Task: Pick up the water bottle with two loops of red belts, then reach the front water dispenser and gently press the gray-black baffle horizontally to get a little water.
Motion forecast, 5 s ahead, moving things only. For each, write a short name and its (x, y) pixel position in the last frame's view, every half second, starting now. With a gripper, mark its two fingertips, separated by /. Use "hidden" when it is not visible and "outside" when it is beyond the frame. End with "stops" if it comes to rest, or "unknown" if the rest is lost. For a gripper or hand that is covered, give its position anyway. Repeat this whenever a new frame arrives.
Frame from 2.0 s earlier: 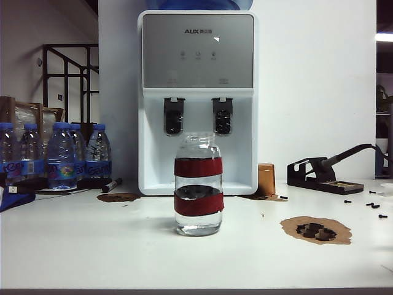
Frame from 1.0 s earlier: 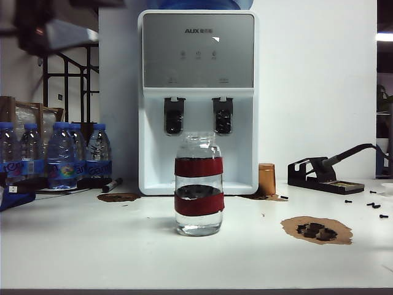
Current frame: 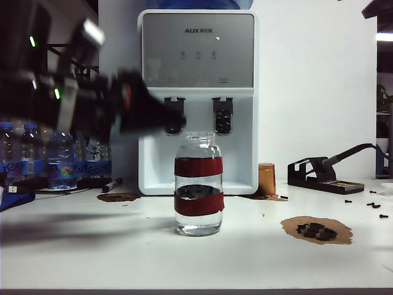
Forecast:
clear bottle with two red bands: (198, 184) (199, 184) (199, 183) (199, 182) (190, 167) (178, 149) (172, 144) (171, 139) (173, 135) (183, 138) (198, 146)
robot's left gripper: (161, 127)/(185, 116) (180, 161)/(202, 158) (186, 165)/(214, 168) (198, 191)/(226, 198) (170, 173)/(196, 178) (171, 156)/(197, 158) (157, 154)/(182, 155) (161, 147)/(186, 148) (170, 151)/(195, 151) (164, 144)/(190, 143) (198, 158)/(227, 153)
robot's right gripper: outside/(382, 16) outside/(383, 16) outside/(378, 11) outside/(375, 6) outside outside outside outside outside outside outside

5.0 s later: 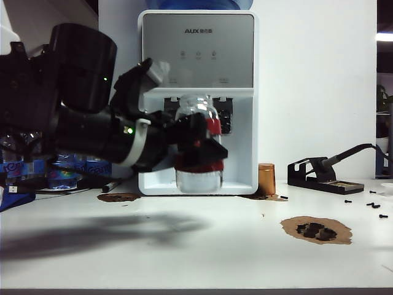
clear bottle with two red bands: (198, 145) (198, 186) (194, 186) (194, 186) (190, 186) (186, 187) stops
robot's left gripper: (197, 157)/(227, 153) (194, 192)/(227, 197) (189, 193)/(221, 202) (187, 197)/(219, 206) (173, 218)/(216, 234) (164, 224)/(208, 244) (87, 216)/(91, 218) outside outside outside outside
robot's right gripper: outside outside outside/(364, 2) outside/(364, 3) outside/(365, 6) outside/(365, 6) outside outside outside outside outside

